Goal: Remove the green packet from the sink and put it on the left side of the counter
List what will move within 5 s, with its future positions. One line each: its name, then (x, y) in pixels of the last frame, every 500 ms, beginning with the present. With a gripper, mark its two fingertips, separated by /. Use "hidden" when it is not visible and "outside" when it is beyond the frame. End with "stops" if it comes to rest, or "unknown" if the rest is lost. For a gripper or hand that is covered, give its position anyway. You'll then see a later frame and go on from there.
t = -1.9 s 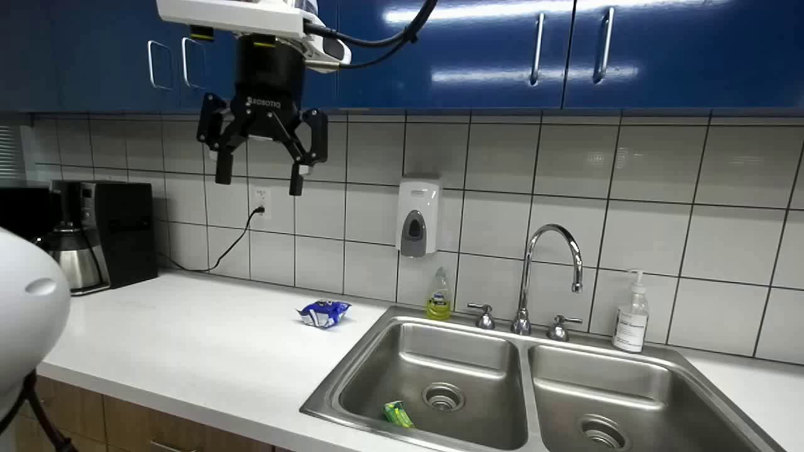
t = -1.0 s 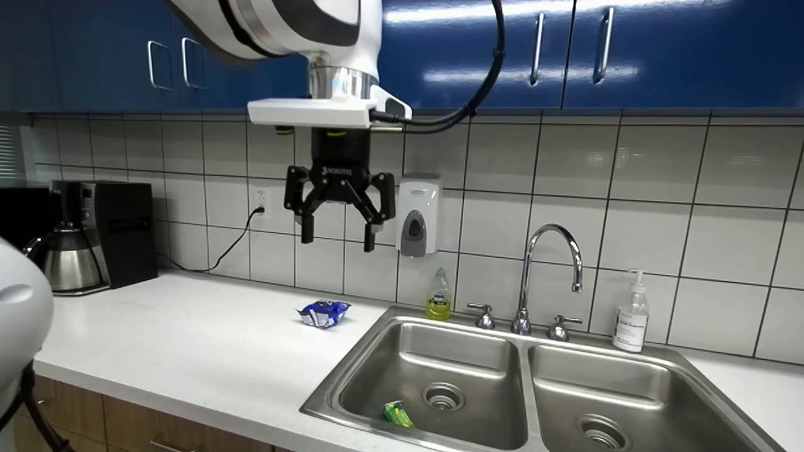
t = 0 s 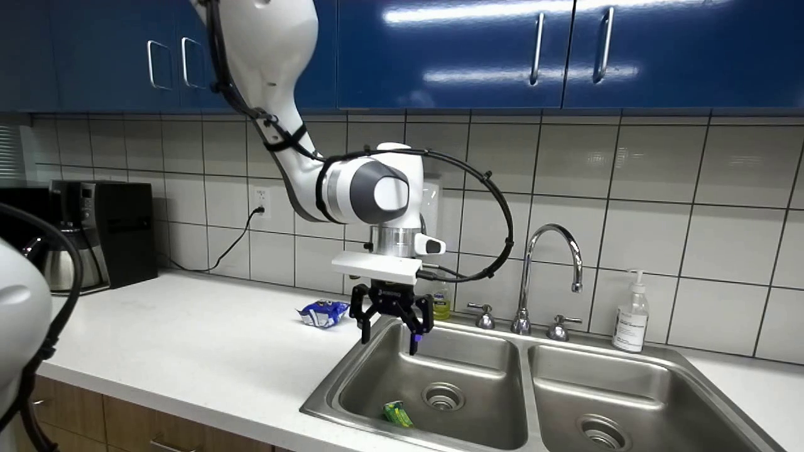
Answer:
gripper: (413, 353)/(368, 344) (421, 382)/(379, 375) (430, 402)/(389, 395) (431, 405)/(391, 398) (431, 405)/(391, 398) (433, 408)/(394, 401) (432, 413)/(394, 406) (430, 417)/(392, 410) (430, 416)/(392, 410) (430, 413)/(391, 412) (420, 411)/(381, 415)

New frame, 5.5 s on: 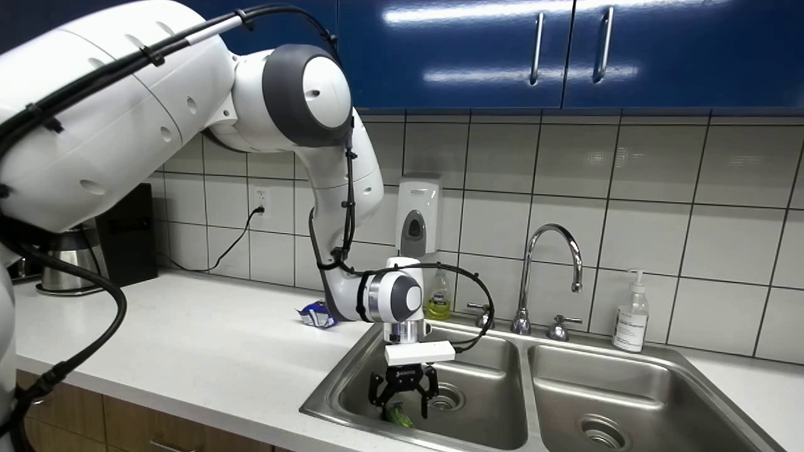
gripper: (423, 417)/(386, 424) (422, 415)/(386, 424) (417, 415)/(382, 425) (418, 422)/(383, 431) (418, 421)/(382, 430) (416, 419)/(381, 426) (417, 419)/(381, 426) (417, 420)/(381, 427) (416, 424)/(383, 430) (407, 430)/(392, 434) (408, 430)/(392, 433)

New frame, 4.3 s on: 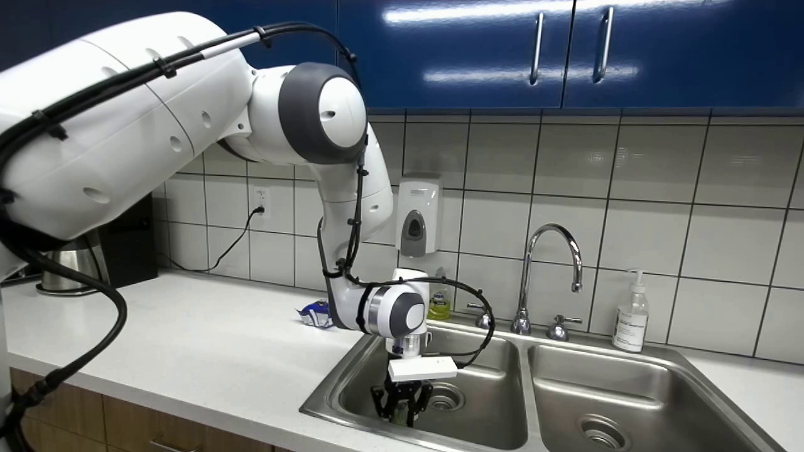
green snack packet: (401, 417) (401, 417) (404, 412) (410, 393) (398, 376) (383, 359) (351, 353) (315, 352) (286, 356) (270, 359) (267, 363)
gripper: (409, 430)/(389, 434) (407, 430)/(392, 433) (412, 419)/(396, 422) (419, 396)/(403, 399) (418, 376)/(402, 379) (397, 362)/(381, 365) (361, 350)/(344, 355) (323, 352)/(305, 359) (295, 358)/(277, 363) (282, 357)/(263, 359) (275, 363)/(258, 364)

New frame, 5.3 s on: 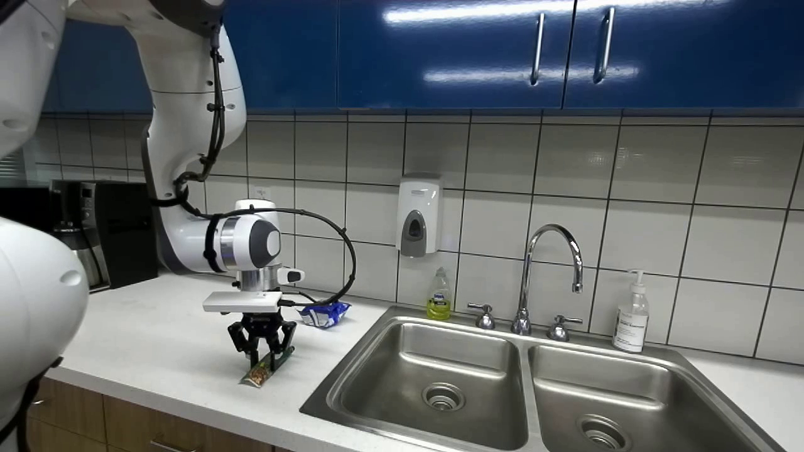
gripper: (274, 368)/(257, 369) (278, 367)/(253, 368) (287, 357)/(247, 358) (291, 337)/(253, 337) (287, 335)/(248, 333) (278, 342)/(239, 338) (271, 350)/(231, 346) (265, 357)/(224, 352) (265, 354)/(224, 349) (261, 356)/(222, 349) (255, 361)/(217, 352)

